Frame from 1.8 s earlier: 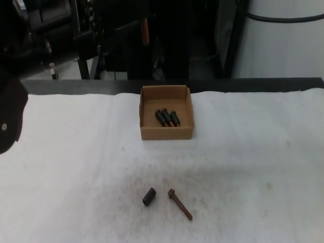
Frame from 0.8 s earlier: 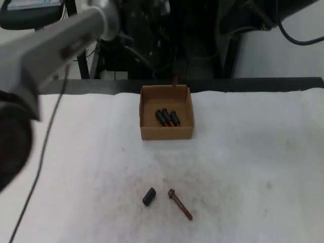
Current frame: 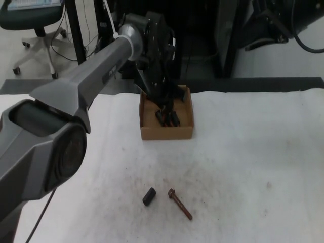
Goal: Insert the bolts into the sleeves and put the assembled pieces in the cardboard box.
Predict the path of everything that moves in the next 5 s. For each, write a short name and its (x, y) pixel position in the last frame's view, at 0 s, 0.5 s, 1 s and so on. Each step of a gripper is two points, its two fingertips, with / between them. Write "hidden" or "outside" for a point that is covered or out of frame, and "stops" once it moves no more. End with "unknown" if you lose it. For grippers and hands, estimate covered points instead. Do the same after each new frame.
rusty bolt: (180, 204) (180, 204) (180, 204) (180, 204) (180, 204) (180, 204) (180, 204) (180, 203) (182, 202) (200, 128) (219, 75)
left gripper: (163, 109)/(173, 105) (160, 77)/(177, 72) (128, 103)/(142, 96) (85, 212)/(94, 199) (82, 209)/(92, 197) (82, 211)/(92, 199) (82, 211)/(92, 199) (82, 211)/(92, 199) (82, 211)/(92, 199) (110, 192)/(122, 191) (135, 185)/(148, 192)
right gripper: (240, 48)/(238, 38) (238, 51)/(236, 41) (211, 128)/(212, 111) (186, 171)/(193, 160) (175, 207)/(185, 197) (173, 202)/(184, 194) (173, 204)/(185, 197) (174, 204)/(184, 197) (176, 200)/(182, 196) (194, 122)/(199, 118) (212, 67)/(217, 63)

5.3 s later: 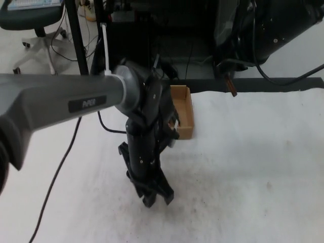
rusty bolt: (227, 79) (227, 79) (227, 79) (227, 79) (239, 30) hidden hidden hidden hidden hidden hidden
black sleeve: (149, 196) (148, 196) (148, 196) (148, 196) (173, 89) (160, 46) (160, 46) (158, 31) (157, 17) (157, 10) (151, 8)
left gripper: (141, 195)/(152, 204) (141, 190)/(153, 198) (143, 194)/(153, 200) (144, 196)/(152, 200) (169, 92)/(177, 88) (165, 51)/(159, 45) (165, 51)/(159, 44) (163, 37)/(157, 30) (162, 22)/(156, 16) (162, 12)/(156, 7) (156, 10)/(150, 4)
right gripper: (220, 71)/(225, 67) (220, 71)/(225, 67) (220, 71)/(225, 67) (220, 71)/(225, 67) (235, 23)/(239, 19) outside outside outside outside outside outside

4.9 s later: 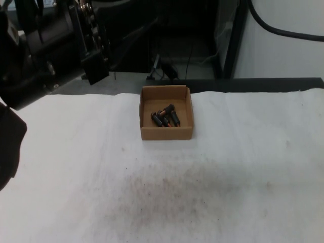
rusty bolt: hidden hidden hidden hidden hidden hidden hidden hidden (143, 23) (142, 32) (153, 42)
black sleeve: (151, 7) (151, 12) (150, 12) (150, 12) (151, 12) (150, 10) (149, 5) (149, 4) (144, 7) (140, 21) (153, 36)
left gripper: (156, 8)/(150, 3) (156, 16)/(150, 10) (155, 15)/(149, 10) (155, 15)/(149, 10) (156, 16)/(150, 11) (155, 12)/(149, 7) (153, 4)/(147, 0) (153, 2)/(147, 0) (148, 6)/(142, 3) (145, 24)/(139, 19) (155, 39)/(152, 33)

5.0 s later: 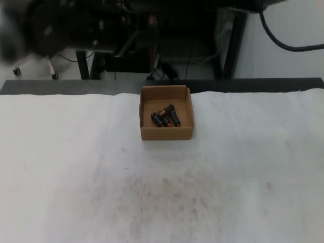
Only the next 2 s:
rusty bolt: (153, 42) (165, 89) (168, 99) (170, 110) (173, 120)
black sleeve: (153, 36) (166, 82) (168, 94) (170, 107) (172, 120)
left gripper: (155, 39)/(152, 33) (163, 84)/(170, 80) outside outside outside

